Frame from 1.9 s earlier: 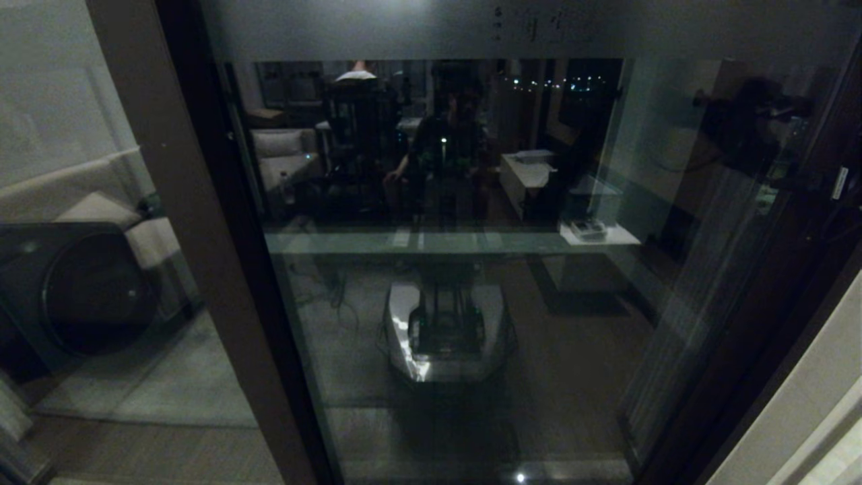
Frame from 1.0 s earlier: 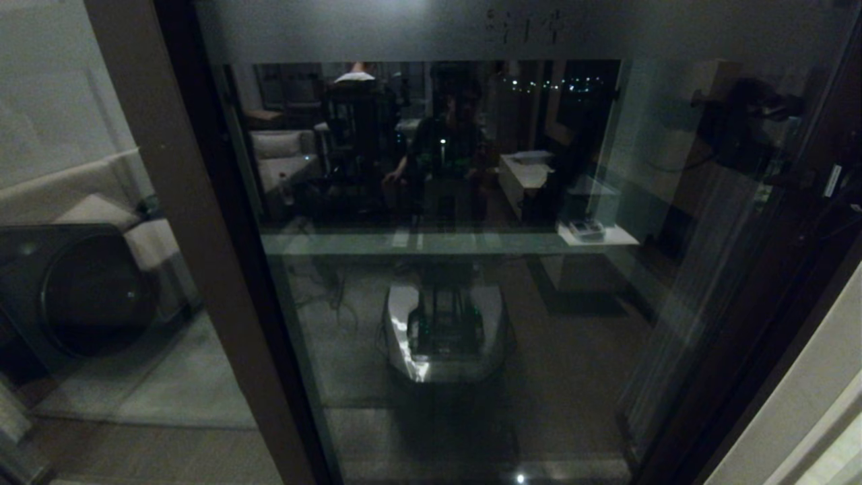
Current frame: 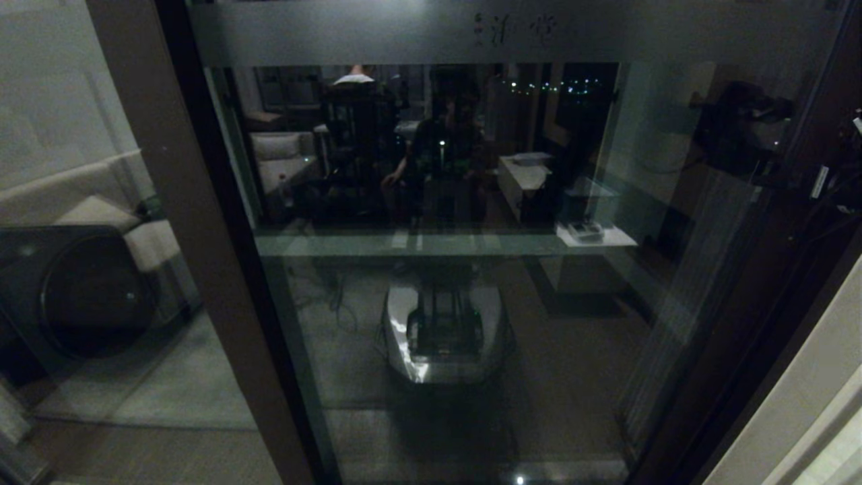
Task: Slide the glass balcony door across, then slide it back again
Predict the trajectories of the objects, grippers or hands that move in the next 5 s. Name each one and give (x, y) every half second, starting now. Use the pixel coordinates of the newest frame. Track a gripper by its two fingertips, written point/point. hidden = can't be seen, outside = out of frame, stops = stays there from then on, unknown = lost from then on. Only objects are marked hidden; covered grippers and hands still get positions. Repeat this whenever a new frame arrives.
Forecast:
sliding glass door: (505, 225) (497, 226) (494, 226) (490, 225) (479, 224) (470, 223) stops
robot's right gripper: (768, 175)/(770, 175) (761, 176)/(763, 176) (755, 175)/(756, 175) (746, 174)/(748, 174) (744, 173)/(746, 173) (744, 172)/(746, 172) (770, 164)/(771, 164) (808, 147)/(810, 148) (849, 130)/(851, 130) outside (847, 142)/(849, 142)

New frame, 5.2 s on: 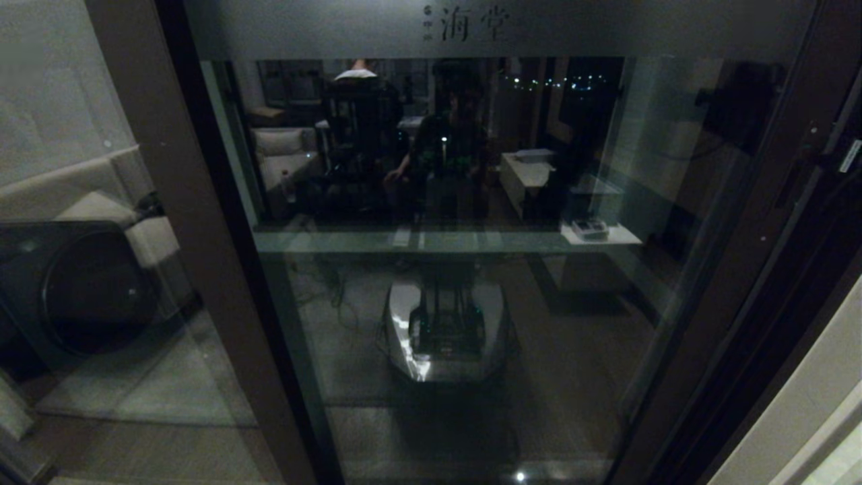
sliding glass door: (471, 221) (465, 222) (449, 222) (432, 221) (424, 221) (418, 222) (408, 222) (396, 222) (382, 222) (366, 222) (361, 222)
robot's right gripper: (829, 147)/(831, 147) (790, 155)/(792, 155) (773, 156)/(774, 156) (761, 156)/(763, 157) (750, 158)/(752, 159) (741, 159)/(742, 159) (733, 160)/(734, 160) (719, 160)/(721, 160) (705, 160)/(707, 161) (689, 164)/(691, 164) (674, 168)/(676, 169)

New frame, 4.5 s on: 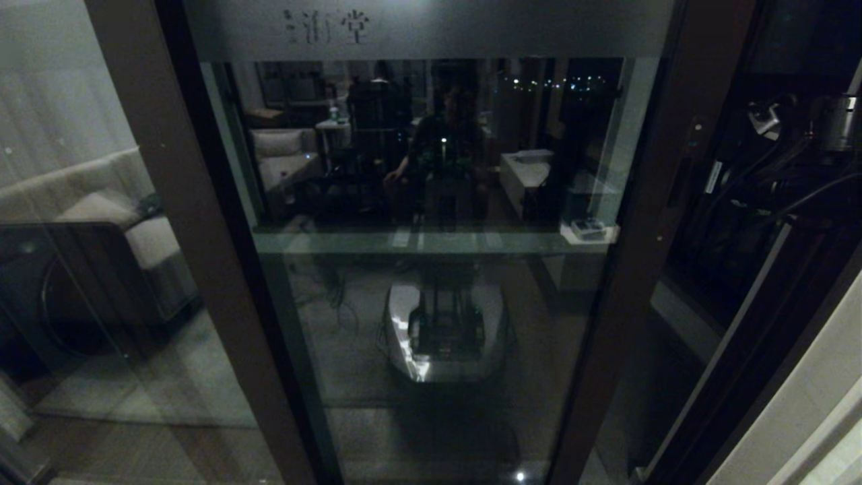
sliding glass door: (365, 222) (360, 222) (356, 222) (351, 222) (351, 223) (349, 225) (343, 225) (335, 223) (326, 222) stops
robot's right gripper: (689, 164)/(691, 164) (673, 169)/(675, 169) (676, 171)/(677, 171) (742, 149)/(744, 150) (741, 132)/(743, 132) (673, 155)/(675, 155) (656, 158)/(658, 158) (654, 154)/(656, 154) (656, 150)/(657, 150) (645, 156)/(647, 156) (635, 159)/(636, 159)

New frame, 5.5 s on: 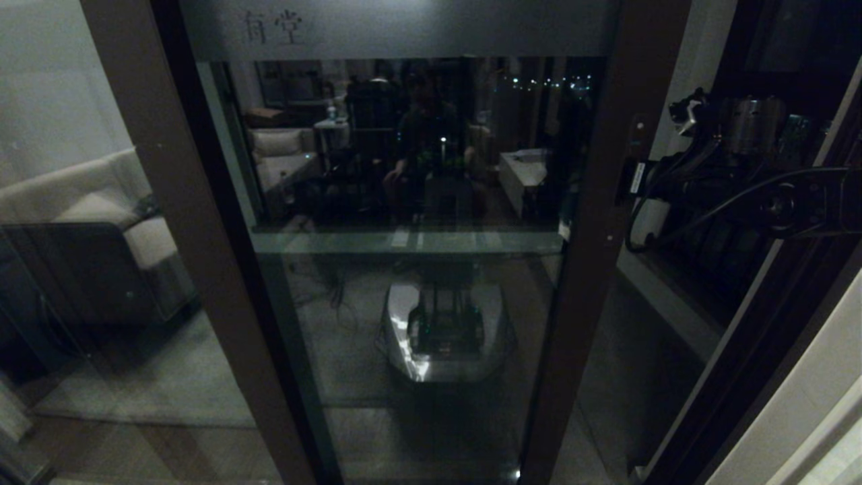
sliding glass door: (317, 222) (304, 222) (296, 222) (289, 224) (278, 224) (267, 224) (256, 225) (244, 225) (235, 225) stops
robot's right gripper: (624, 161)/(625, 161) (616, 163)/(617, 163) (604, 161)/(606, 161) (591, 162)/(593, 162) (579, 163)/(581, 163) (566, 165)/(568, 165) (552, 167)/(553, 167) (538, 170)/(540, 170) (531, 172)/(533, 172) (559, 182)/(560, 182) (641, 207)/(643, 207)

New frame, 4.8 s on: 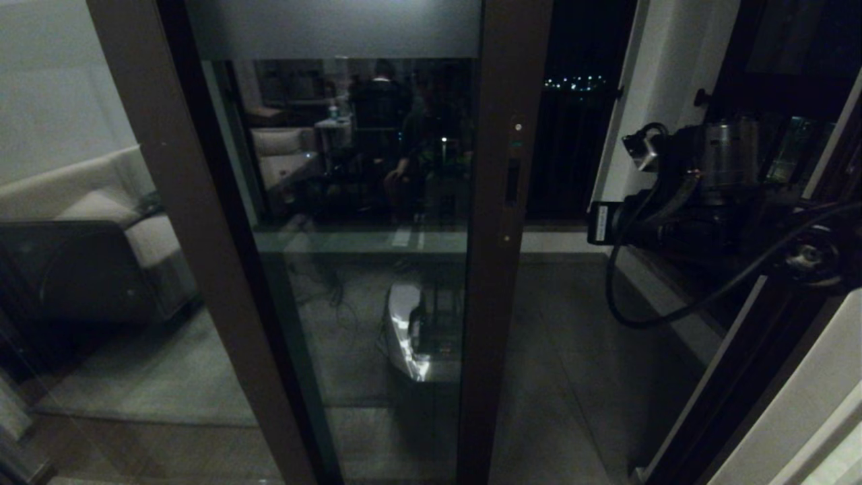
robot's left gripper: outside outside outside outside outside outside (3, 407)/(6, 409) (165, 146)/(167, 146) (413, 93)/(416, 93) (535, 101)/(538, 101) (577, 138)/(579, 138)
robot's right gripper: (602, 198)/(604, 198) (693, 237)/(696, 237) outside outside outside outside outside stops

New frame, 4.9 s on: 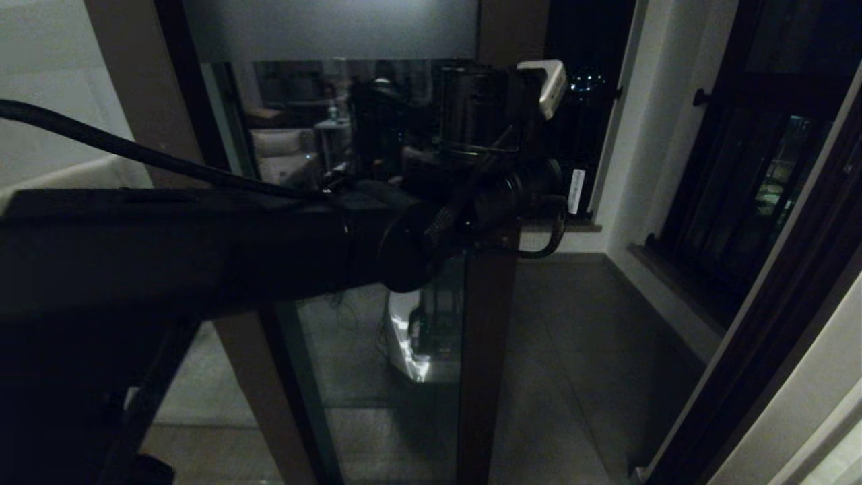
sliding glass door: (233, 225) (233, 225) (233, 225) (231, 225) (228, 225) (223, 226) (220, 226) (218, 226) (216, 226) (211, 226) (207, 226)
robot's left gripper: (576, 132)/(579, 132) (560, 170)/(562, 170) (529, 188)/(531, 189) (511, 188)/(513, 188) (504, 185)/(506, 185) (501, 184)/(503, 184) (497, 182)/(499, 182) (493, 178)/(495, 179) (492, 177)/(494, 178) (488, 179)/(490, 179) (483, 178)/(485, 178)

